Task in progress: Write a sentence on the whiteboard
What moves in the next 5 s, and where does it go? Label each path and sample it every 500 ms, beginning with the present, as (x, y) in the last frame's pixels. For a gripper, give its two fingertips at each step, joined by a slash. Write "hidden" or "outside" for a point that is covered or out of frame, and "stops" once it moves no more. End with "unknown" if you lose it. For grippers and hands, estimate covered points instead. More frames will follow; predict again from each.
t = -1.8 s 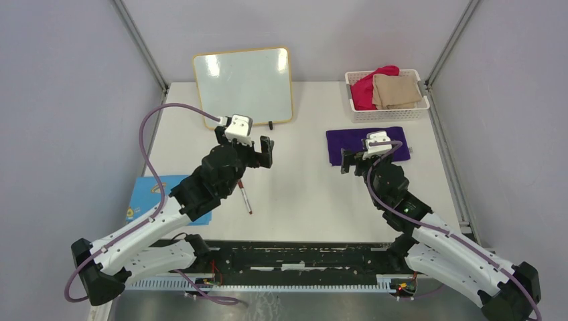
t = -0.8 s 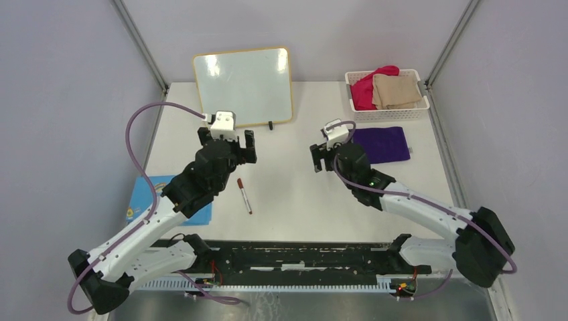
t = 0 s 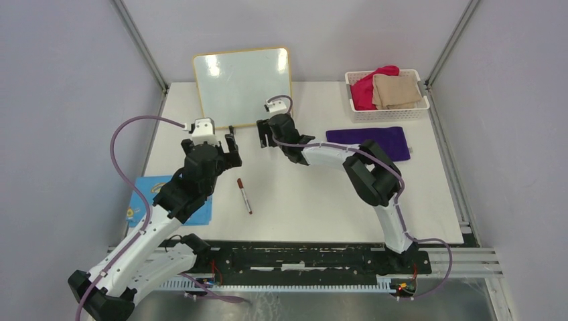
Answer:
yellow-framed whiteboard: (244, 87) (244, 87) (244, 87) (245, 87) (248, 90) (268, 107) (280, 122) (290, 132) (297, 138) (305, 144) (307, 146)
robot's right gripper: (262, 134)/(280, 129) (264, 131)/(279, 129) (267, 126)/(280, 125) (269, 124)/(277, 124) (274, 126)/(277, 126) (297, 146)/(300, 146) (309, 164)/(312, 163) (318, 177)/(321, 176) (330, 187)/(334, 187) (331, 188)/(339, 187) (331, 189)/(334, 188)

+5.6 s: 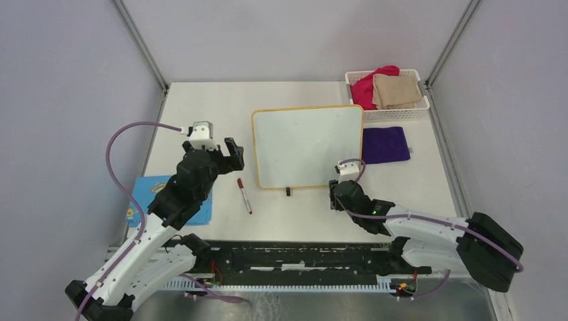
white marker pen: (245, 196) (245, 196) (245, 196) (245, 196) hidden hidden hidden (265, 209) (290, 213) (298, 214) (299, 213)
red marker cap: (240, 183) (240, 183) (240, 183) (240, 183) hidden hidden hidden (257, 197) (281, 201) hidden hidden
robot's left gripper: (215, 149)/(241, 147) (219, 147)/(244, 149) (212, 145)/(236, 146) (206, 137)/(233, 136) (190, 147)/(215, 145) (191, 147)/(216, 145) (191, 147)/(216, 145) (194, 147)/(220, 144) (202, 146)/(227, 145) stops
robot's right gripper: (330, 194)/(341, 192) (302, 214)/(311, 205) (258, 212)/(266, 203) (251, 207)/(263, 196) (247, 205)/(257, 196) (242, 208)/(251, 200) (247, 206)/(250, 204) (285, 215)/(286, 213) (308, 219)/(309, 217) (303, 219)/(308, 213) (297, 217)/(302, 210)

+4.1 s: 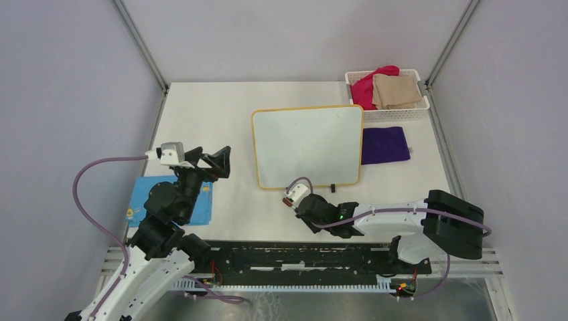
white marker pen: (297, 215) (298, 213) (299, 212) (301, 214) (304, 217) (308, 220) (310, 214) (309, 204) (304, 192) (302, 188) (301, 189)
red marker cap: (288, 202) hidden hidden hidden hidden (296, 210) (298, 202) (298, 191) (295, 178) (292, 173) (292, 174)
robot's left gripper: (203, 146)/(228, 146) (205, 146)/(231, 146) (207, 146)/(232, 147) (208, 146)/(233, 147) (208, 146)/(233, 147) (210, 146)/(236, 148) (213, 147)/(238, 148) (239, 152)/(260, 158) (271, 156)/(283, 166) (291, 171)/(300, 179) (294, 169)/(298, 172)
robot's right gripper: (307, 220)/(310, 217) (301, 218)/(306, 211) (297, 216)/(301, 210) (291, 212)/(296, 204) (292, 208)/(293, 207) (298, 213)/(299, 212) (310, 217)/(311, 216) (304, 199)/(305, 198) (299, 185)/(300, 184) (296, 181)/(296, 179) (294, 181)/(295, 179)

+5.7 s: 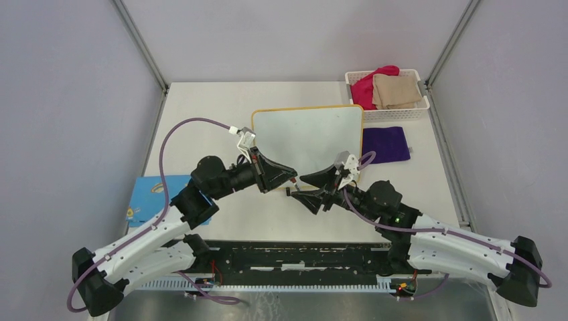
white marker pen: (301, 192) (300, 195) (298, 195) (298, 196) (297, 198) (298, 200) (309, 195) (322, 187) (325, 190) stops
red marker cap: (293, 179) (291, 181) (289, 179) (288, 177) hidden (274, 171) hidden hidden hidden hidden (235, 164)
robot's left gripper: (295, 171)/(296, 172) (295, 176)/(296, 178) (294, 177)/(296, 184) (295, 179)/(295, 181) (294, 180)/(294, 182) (290, 180)/(290, 182) (274, 161)/(275, 163) (223, 157)/(226, 156) (225, 166)/(227, 165) (231, 164)/(233, 163) (232, 165)/(234, 164)
robot's right gripper: (291, 193)/(299, 178) (290, 200)/(292, 191) (289, 196)/(289, 195) (288, 198)/(289, 193) (284, 196)/(286, 187) (284, 195)/(284, 193) (293, 193)/(293, 192) (315, 180)/(316, 179) (317, 185)/(318, 184) stops

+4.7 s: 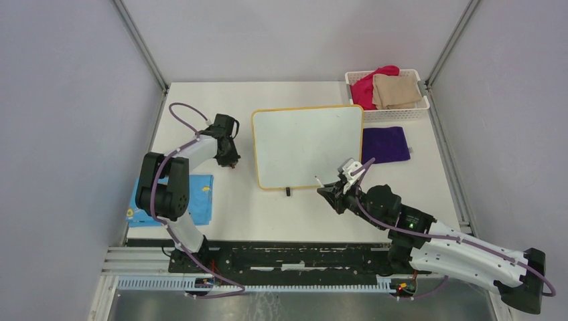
white marker pen: (328, 192) (328, 192) (328, 192) (326, 188) (322, 184) (320, 181) (307, 180) (300, 183) (294, 186) (292, 185) (290, 182)
robot's left gripper: (231, 165)/(234, 164) (232, 165)/(234, 164) (230, 164)/(236, 162) (214, 155)/(232, 148) (223, 130)/(247, 124) (266, 112)/(286, 119) (281, 141)/(288, 162) (282, 160)/(284, 177) (283, 168)/(284, 180) (285, 174)/(285, 181) (285, 177)/(285, 178)
robot's right gripper: (319, 188)/(320, 187) (319, 186)/(320, 185) (319, 186)/(320, 185) (319, 186)/(320, 185) (316, 178)/(317, 177) (311, 174)/(312, 173) (297, 177)/(297, 176) (285, 185)/(286, 183) (283, 184)/(284, 182) stops

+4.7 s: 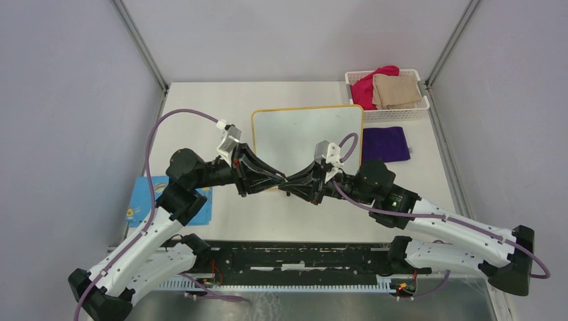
white marker pen: (291, 184) (290, 179) (289, 174) (285, 171) (284, 173) (283, 172) (270, 139) (262, 108) (265, 98) stops
robot's left gripper: (285, 176)/(285, 179) (285, 175)/(285, 176) (277, 163)/(277, 164) (277, 162)/(277, 164) (277, 163)/(277, 169) (277, 165)/(277, 165) (250, 126)/(250, 126) (240, 96)/(240, 96) (239, 90)/(239, 90) (243, 89)/(243, 89) (248, 91)/(248, 91)
robot's right gripper: (279, 184)/(280, 182) (279, 186)/(281, 179) (286, 188)/(292, 169) (289, 178)/(289, 176) (288, 180)/(289, 177) (286, 184)/(288, 176) (292, 163)/(300, 144) (276, 130)/(281, 107) (271, 107)/(269, 88) (267, 101)/(267, 89) (271, 99)/(271, 89)

